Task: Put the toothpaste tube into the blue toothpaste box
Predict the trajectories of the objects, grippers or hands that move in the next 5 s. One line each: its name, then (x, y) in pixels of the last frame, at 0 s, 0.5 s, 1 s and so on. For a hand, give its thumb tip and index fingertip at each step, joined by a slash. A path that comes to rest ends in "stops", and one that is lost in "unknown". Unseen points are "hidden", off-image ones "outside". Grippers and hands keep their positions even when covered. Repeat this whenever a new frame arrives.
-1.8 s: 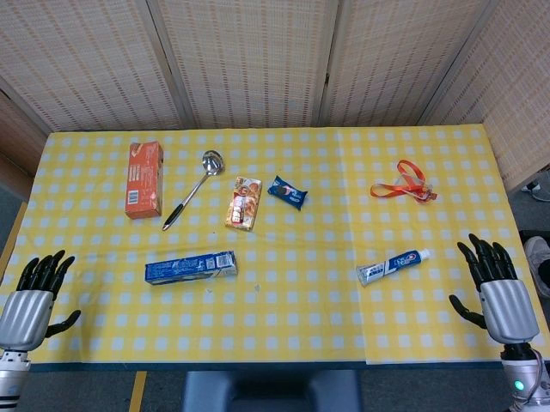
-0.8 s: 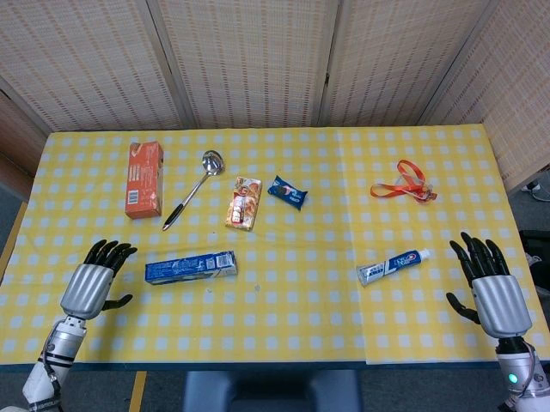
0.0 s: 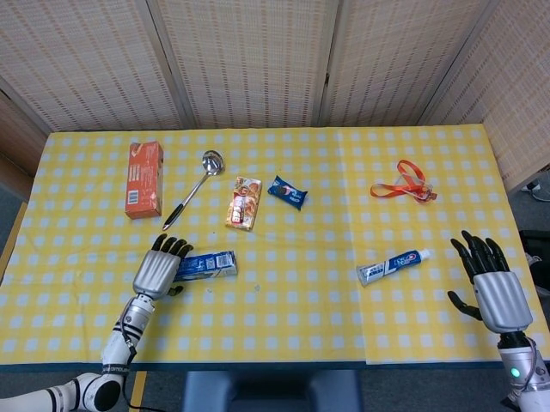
blue toothpaste box: (191, 268) (191, 268) (193, 271) (194, 273) (189, 271) (183, 271) (179, 271) (174, 271) (183, 278) (204, 288) (234, 290)
toothpaste tube: (393, 266) (393, 266) (393, 266) (393, 266) (393, 266) (393, 266) (394, 267) (395, 263) (381, 250) (359, 242) (329, 245)
left robot hand: (182, 288)/(192, 247) (193, 282)/(202, 249) (199, 283)/(206, 251) (203, 284)/(209, 253) (199, 282)/(203, 250) (192, 282)/(195, 249) (189, 281)/(191, 249) (185, 281)/(185, 250) (194, 290)/(191, 258) (217, 301)/(212, 268) (248, 303)/(242, 269)
right robot hand: (448, 292)/(451, 239) (453, 290)/(456, 238) (445, 285)/(442, 234) (433, 280)/(421, 232) (405, 277)/(383, 239) (393, 281)/(374, 252) (386, 279)/(370, 253) (384, 273)/(373, 249) (377, 258)/(376, 232) (363, 246)/(369, 220) (340, 243)/(338, 221)

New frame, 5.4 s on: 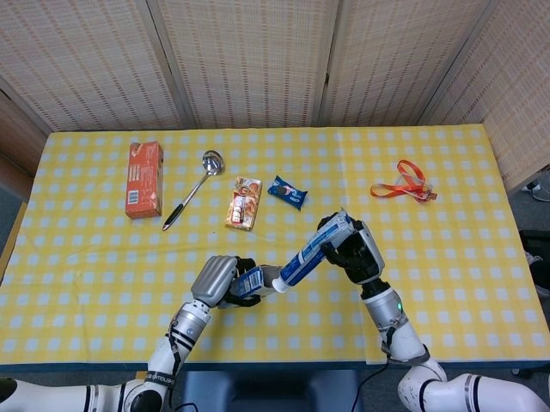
blue toothpaste box: (243, 285) (242, 284) (246, 284) (247, 285) (250, 287) (253, 289) (257, 293) (258, 285) (256, 279) (254, 277) (249, 272)
toothpaste tube: (313, 251) (314, 252) (312, 249) (313, 248) (309, 244) (305, 240) (302, 244) (297, 252) (291, 257) (287, 254) (281, 248)
left robot hand: (260, 298)/(253, 263) (256, 298)/(250, 262) (257, 297)/(252, 262) (258, 296)/(251, 262) (261, 297)/(252, 263) (263, 300)/(254, 264) (268, 303)/(258, 266) (268, 296)/(257, 261) (266, 291)/(255, 256) (265, 290)/(252, 253) (261, 286)/(245, 249)
right robot hand: (323, 245)/(321, 226) (322, 247)/(321, 226) (318, 245)/(320, 222) (318, 243)/(320, 219) (315, 239)/(319, 216) (310, 235)/(317, 212) (306, 238)/(313, 215) (306, 249)/(308, 226) (305, 259)/(299, 225) (311, 256)/(296, 207) (324, 249)/(306, 208)

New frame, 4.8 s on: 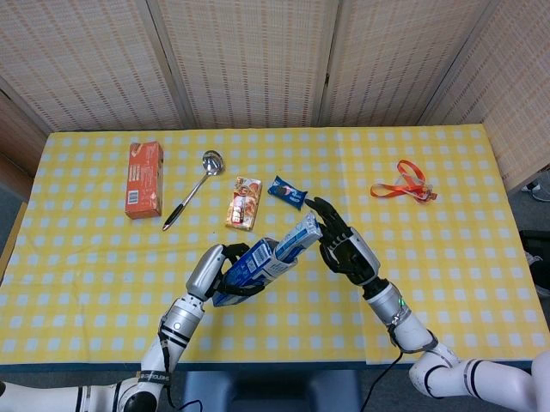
blue toothpaste box: (253, 273) (244, 271) (242, 274) (245, 276) (249, 277) (250, 277) (252, 276) (248, 275) (251, 278) (237, 275) (194, 266)
toothpaste tube: (286, 249) (274, 246) (272, 252) (276, 255) (281, 256) (277, 261) (267, 267) (252, 273) hidden hidden (192, 267)
left robot hand: (264, 287)/(249, 250) (256, 284)/(239, 247) (254, 288)/(239, 250) (256, 290)/(242, 251) (260, 292)/(247, 253) (262, 292)/(249, 253) (263, 292)/(250, 252) (261, 293)/(258, 249) (258, 292)/(260, 260) (245, 288)/(244, 261) (206, 277)/(200, 253)
right robot hand: (321, 246)/(305, 201) (327, 254)/(307, 219) (350, 250)/(332, 214) (354, 262)/(329, 225) (341, 268)/(315, 229) (329, 273)/(302, 236) (324, 280)/(294, 246) (324, 282)/(293, 251) (324, 284)/(292, 256) (349, 274)/(322, 240) (393, 268)/(374, 227)

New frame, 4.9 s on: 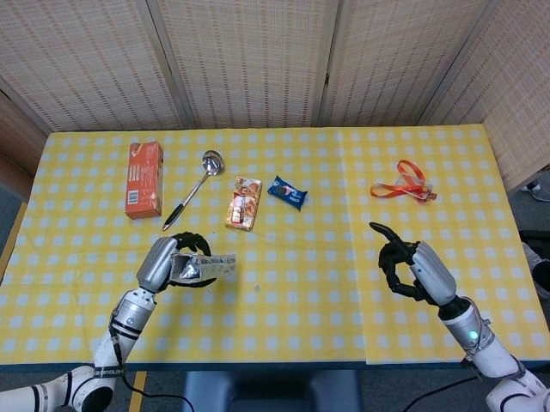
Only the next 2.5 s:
blue toothpaste box: (203, 268) (161, 261) (162, 276) (174, 282) (182, 286) (182, 286)
toothpaste tube: (200, 269) (160, 260) (162, 276) hidden hidden hidden
left robot hand: (215, 278)/(209, 255) (168, 273)/(166, 243) (160, 287)/(163, 257) (174, 295)/(182, 256) (163, 302)/(172, 254) (134, 305)/(141, 252)
right robot hand: (389, 265)/(370, 224) (409, 278)/(394, 238) (412, 290)/(396, 252) (416, 291)/(399, 254) (433, 293)/(415, 255) (455, 294)/(437, 254)

